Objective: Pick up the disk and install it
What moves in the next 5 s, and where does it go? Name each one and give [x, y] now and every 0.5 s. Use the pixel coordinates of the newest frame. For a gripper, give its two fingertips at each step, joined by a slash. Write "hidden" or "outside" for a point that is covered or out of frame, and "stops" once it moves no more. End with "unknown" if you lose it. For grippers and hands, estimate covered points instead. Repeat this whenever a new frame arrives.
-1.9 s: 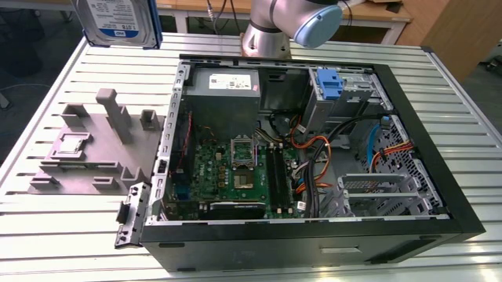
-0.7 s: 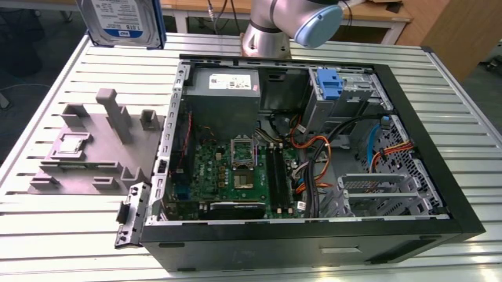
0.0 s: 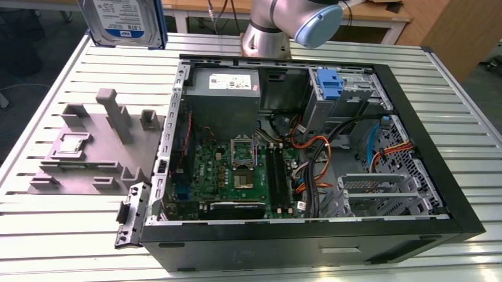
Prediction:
hard disk in blue caddy: [122, 5] [122, 5] [124, 5] [125, 5] [126, 5] [126, 6] [126, 7] [128, 8] [133, 11] [137, 13] [142, 15]

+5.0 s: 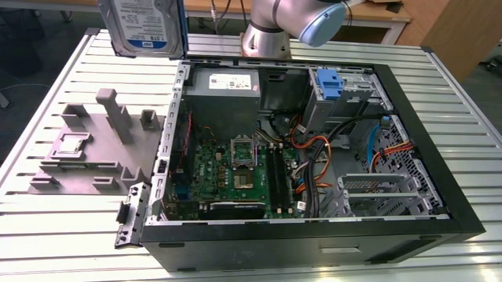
hard disk in blue caddy: [142, 15] [154, 15] [163, 16] [169, 17] [169, 23] [181, 25] [194, 27] [202, 30] [211, 33] [225, 35] [239, 38]
gripper: outside outside outside outside outside outside outside outside outside/[179, 4] outside/[191, 9] [212, 0]/[210, 11]

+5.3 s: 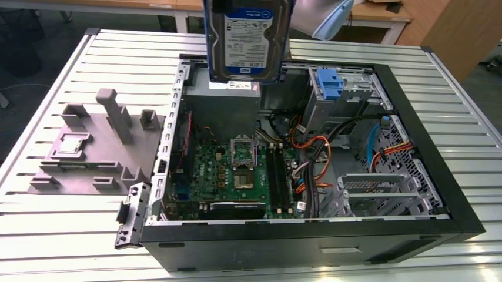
hard disk in blue caddy: [248, 39] [258, 42] [268, 44] [278, 46] [282, 46] [283, 47] [284, 47] [286, 48] [288, 48] [290, 49] [292, 50]
gripper: [221, 2]/[221, 13] [225, 7]/[225, 18] [234, 11]/[234, 22] [252, 13]/[253, 24] [258, 14]/[259, 25] [260, 14]/[261, 25] [260, 14]/[261, 26] [260, 15]/[261, 27] [260, 15]/[261, 27] [266, 16]/[267, 27] [266, 17]/[268, 29]

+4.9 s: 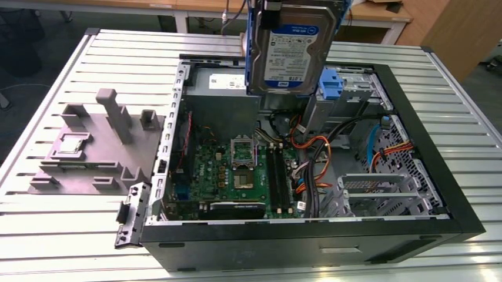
hard disk in blue caddy: [291, 49] [294, 51] [297, 53] [300, 55] [303, 57] [306, 59] [309, 60] [312, 62] [314, 64] [317, 66] [319, 69]
gripper: [266, 17]/[268, 28] [267, 20]/[268, 32] [267, 23]/[269, 35] [274, 23]/[276, 36] [279, 24]/[281, 36] [279, 26]/[282, 39] [280, 28]/[282, 41] [281, 30]/[284, 43] [289, 31]/[291, 44] [293, 32]/[296, 45] [294, 36]/[297, 49]

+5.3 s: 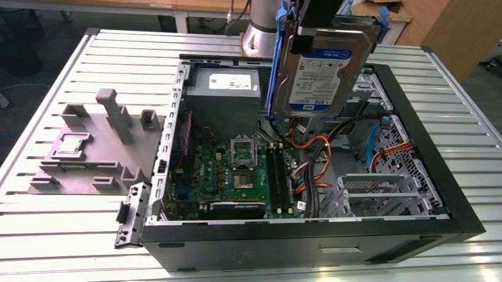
hard disk in blue caddy: [321, 71] [323, 75] [325, 78] [325, 78] [325, 79] [325, 79] [328, 81] [331, 83] [334, 86] [338, 91] [344, 96]
gripper: [295, 38]/[298, 52] [296, 42]/[299, 56] [298, 45]/[301, 59] [298, 45]/[301, 59] [298, 45]/[301, 59] [298, 45]/[302, 59] [301, 47]/[304, 62] [306, 48]/[310, 62] [307, 51]/[311, 66] [310, 57]/[315, 72] [318, 63]/[323, 78]

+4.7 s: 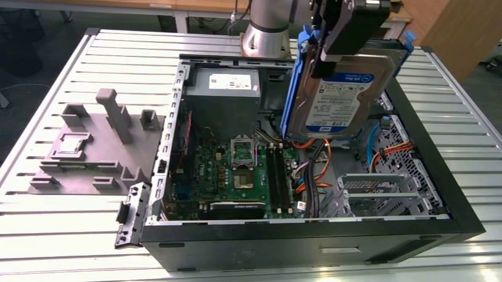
hard disk in blue caddy: [340, 93] [346, 98] [351, 102] [358, 108] [370, 112] [375, 115] [379, 118] [384, 121] [387, 122] [391, 123] [394, 124]
gripper: [313, 59]/[317, 74] [322, 65]/[327, 80] [326, 71]/[332, 86] [332, 78]/[338, 94] [344, 81]/[350, 97] [352, 84]/[359, 100] [355, 89]/[362, 106] [363, 90]/[371, 107] [370, 92]/[378, 109] [372, 95]/[380, 112] [373, 95]/[381, 112]

